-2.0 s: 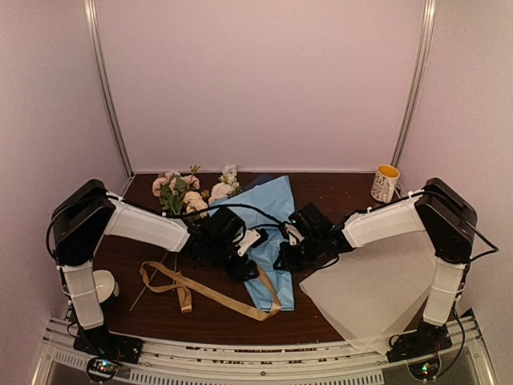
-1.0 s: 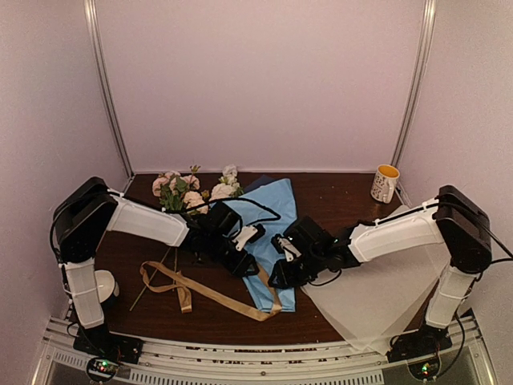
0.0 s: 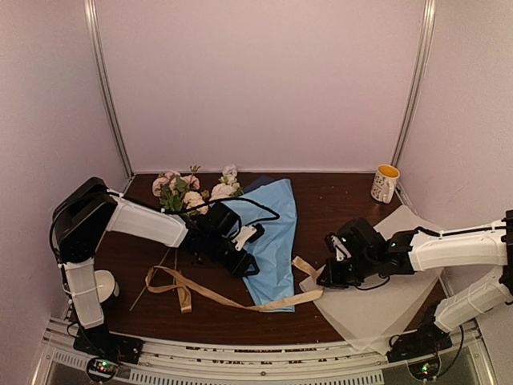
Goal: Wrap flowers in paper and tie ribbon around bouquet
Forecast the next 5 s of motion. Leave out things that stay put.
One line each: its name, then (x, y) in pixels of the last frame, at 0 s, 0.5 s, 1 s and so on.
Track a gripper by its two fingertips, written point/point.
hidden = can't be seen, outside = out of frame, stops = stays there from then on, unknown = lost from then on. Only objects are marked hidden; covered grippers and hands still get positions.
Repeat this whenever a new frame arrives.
tan satin ribbon: (224, 298) (234, 300) (240, 301) (240, 301) (240, 301) (240, 301) (240, 301) (239, 300) (239, 298) (237, 293) (240, 271)
robot's left gripper: (247, 264)/(257, 272) (247, 264)/(257, 272) (246, 263)/(256, 271) (240, 248)/(253, 256) (215, 252)/(232, 252) (234, 251)/(239, 250) (238, 252)/(238, 252) (239, 242)/(239, 242) (244, 233)/(244, 233) (244, 221)/(244, 221) (243, 228)/(243, 228)
robot's right gripper: (317, 283)/(317, 283) (320, 265)/(343, 267) (284, 256)/(298, 258) (280, 261)/(287, 262) (277, 262)/(285, 263) (277, 262)/(284, 263) (292, 243)/(309, 241) (328, 286)/(333, 285) (320, 264)/(321, 264) (320, 243)/(320, 243) (336, 181)/(337, 181)

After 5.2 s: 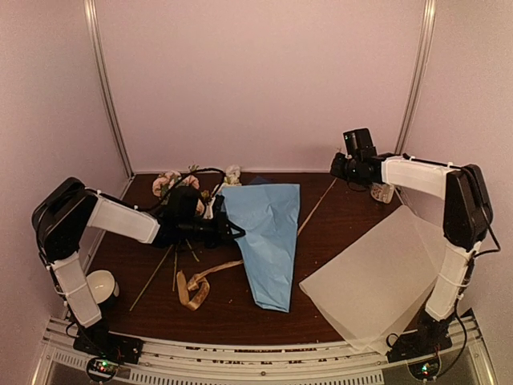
tan satin ribbon: (242, 262) (248, 252) (245, 258) (242, 263) (243, 265) (250, 258) (258, 251) (261, 251) (262, 255) stops
robot's left gripper: (244, 233)/(244, 233) (248, 252)/(248, 252) (240, 256)/(245, 255) (214, 235)/(225, 235) (181, 297)/(198, 304) (194, 289)/(194, 289) (245, 208)/(246, 208) (252, 224)/(252, 224) (255, 232)/(255, 232) (253, 240)/(253, 240) (253, 240)/(254, 241)
robot's right gripper: (339, 168)/(339, 169) (265, 176)/(265, 176) (252, 252)/(252, 252) (253, 255)/(253, 255) (253, 255)/(254, 255) (252, 255)/(252, 255) (248, 255)/(249, 255) (250, 253)/(250, 253) (256, 247)/(259, 248) (268, 243)/(276, 245) (257, 248)/(267, 249)

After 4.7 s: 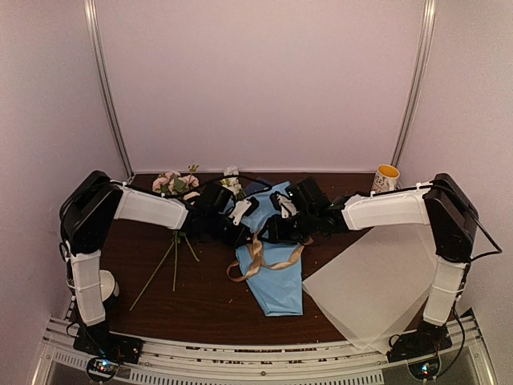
tan satin ribbon: (265, 258) (263, 258) (267, 254) (269, 251) (268, 251) (267, 251) (261, 249) (252, 247) (244, 245) (250, 252) (263, 252)
robot's left gripper: (252, 240)/(253, 240) (253, 240)/(255, 240) (239, 234)/(252, 242) (244, 230)/(256, 240) (256, 236)/(258, 238) (247, 236)/(247, 236) (224, 226)/(224, 226) (188, 204)/(188, 204) (164, 225)/(164, 225) (184, 247)/(198, 264) (258, 235)/(263, 258)
robot's right gripper: (259, 238)/(269, 239) (255, 249)/(257, 250) (272, 240)/(272, 240) (275, 244)/(275, 244) (276, 248)/(276, 248) (279, 246)/(280, 246) (284, 246)/(284, 246) stops

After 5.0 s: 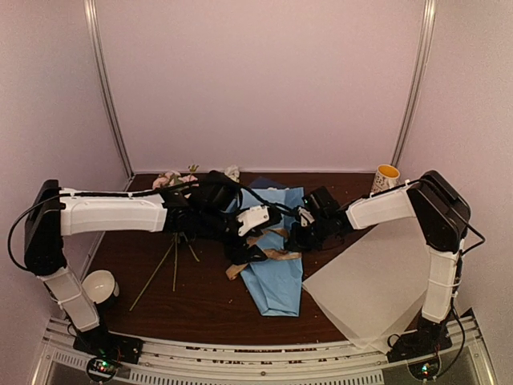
tan satin ribbon: (264, 252) (256, 257) (251, 260) (251, 261) (250, 261) (248, 260) stops
robot's left gripper: (261, 236)/(265, 259) (214, 174)/(222, 208) (193, 158)/(206, 186) (268, 242)/(269, 266) (269, 250)/(270, 253) (263, 249)/(263, 249) (261, 237)/(261, 237) (261, 237)/(261, 237) (261, 238)/(261, 238) stops
robot's right gripper: (286, 248)/(286, 248) (285, 247)/(285, 247) (284, 248)/(284, 248) (283, 247)/(284, 248) (282, 241)/(282, 241) (276, 239)/(277, 240) (274, 250)/(280, 251) (277, 253)/(283, 252) (271, 234)/(277, 235) (262, 252)/(266, 252) (273, 248)/(280, 249)

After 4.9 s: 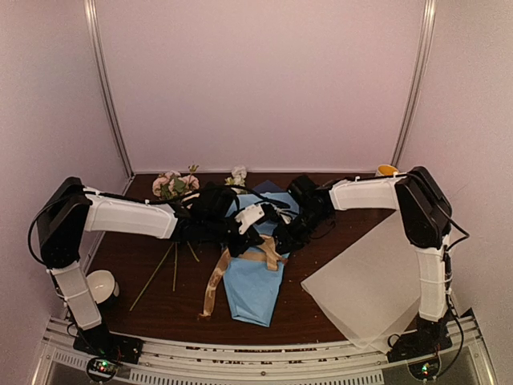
bouquet in blue wrapping paper: (256, 244) (256, 244) (256, 244) (255, 244) (255, 244) (255, 244) (254, 244) (252, 243) (252, 243) (252, 238) (252, 232)
tan satin ribbon: (244, 261) (244, 261) (244, 261) (242, 261) (240, 261) (238, 261) (238, 260) (236, 258) (233, 258) (238, 256) (244, 253)
robot's left gripper: (262, 241)/(262, 241) (262, 240)/(262, 240) (261, 239)/(261, 239) (260, 238)/(260, 238) (259, 238)/(259, 239) (251, 231)/(257, 240) (222, 233)/(236, 248) (207, 269)/(221, 277) (203, 276)/(203, 276) (165, 262)/(165, 262) (145, 256)/(145, 256)
robot's right gripper: (269, 254)/(276, 254) (289, 248)/(294, 248) (269, 260)/(280, 260) (265, 258)/(278, 256) (262, 263)/(274, 260) (268, 261)/(268, 261) (269, 261)/(269, 261) (263, 260)/(264, 260) (272, 251)/(272, 251) (318, 241)/(319, 241) (347, 251)/(347, 251)

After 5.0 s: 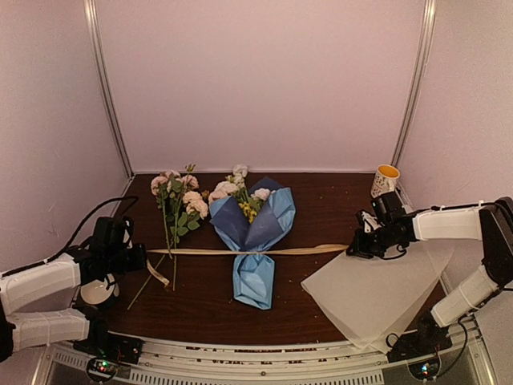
tan satin ribbon: (244, 253) (251, 253) (256, 257) (255, 257) (257, 257) (265, 252) (265, 251) (266, 252) (274, 262) (270, 269) (270, 269)
robot's left gripper: (144, 255)/(144, 255) (144, 257)/(144, 257) (146, 258)/(146, 258) (147, 256)/(147, 256) (195, 229)/(195, 229) (228, 218)/(228, 218) (230, 217)/(230, 217) (224, 215)/(224, 215) (222, 277)/(231, 298) (225, 264)/(234, 293) (243, 232)/(250, 252)
robot's right gripper: (349, 252)/(349, 252) (366, 251)/(367, 251) (372, 254)/(372, 254) (372, 255)/(373, 256) (342, 245)/(354, 245) (282, 250)/(298, 237) (243, 253)/(251, 246) (241, 243)/(243, 242) (249, 241)/(250, 241) stops

